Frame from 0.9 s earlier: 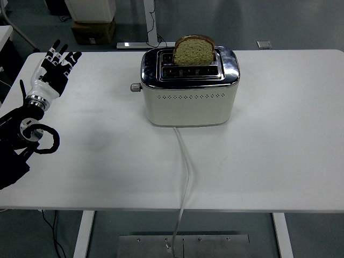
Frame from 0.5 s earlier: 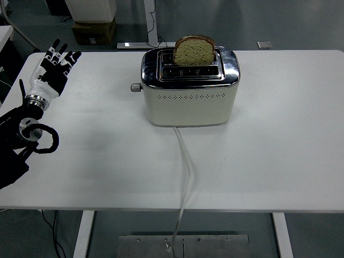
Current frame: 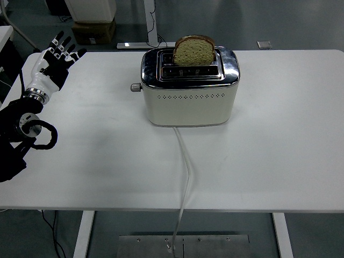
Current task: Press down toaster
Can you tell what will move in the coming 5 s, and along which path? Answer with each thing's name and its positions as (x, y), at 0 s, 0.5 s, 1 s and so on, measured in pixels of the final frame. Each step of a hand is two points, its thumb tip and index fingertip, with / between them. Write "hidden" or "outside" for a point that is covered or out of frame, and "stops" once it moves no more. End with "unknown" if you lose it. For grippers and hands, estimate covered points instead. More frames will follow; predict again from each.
silver toaster lever: (136, 87) (136, 87) (136, 87) (136, 87) (136, 87) (136, 87) (136, 87) (136, 87) (136, 87) (137, 88) (139, 95)
slice of bread: (194, 53) (194, 53) (194, 53) (194, 53) (194, 53) (194, 53) (194, 53) (194, 53) (194, 53) (195, 55) (196, 62)
black and white robot hand: (85, 50)/(74, 45) (87, 51)/(77, 46) (76, 53)/(65, 52) (88, 69)/(77, 59) (94, 88)/(84, 67) (106, 109)/(102, 82) (111, 120)/(110, 88) (111, 122)/(112, 89) (114, 126)/(117, 92) (118, 128)/(121, 95) (121, 135)/(124, 102)

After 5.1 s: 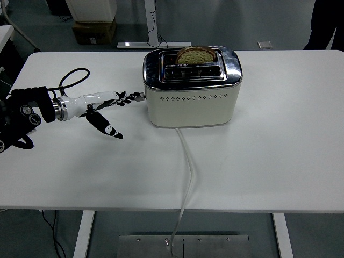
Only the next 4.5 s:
silver toaster lever: (140, 97) (141, 101) (141, 103) (141, 104) (139, 91) stops
slice of bread: (196, 63) (197, 67) (196, 68) (196, 69) (195, 55) stops
black and white robot hand: (122, 137)/(125, 104) (124, 141)/(126, 109) (122, 145)/(125, 113) (121, 147)/(124, 115) (117, 145)/(118, 114) (102, 117)/(96, 95) (98, 89)/(91, 78) (96, 68)/(90, 62) (89, 52)/(82, 49) (87, 54)/(78, 53)

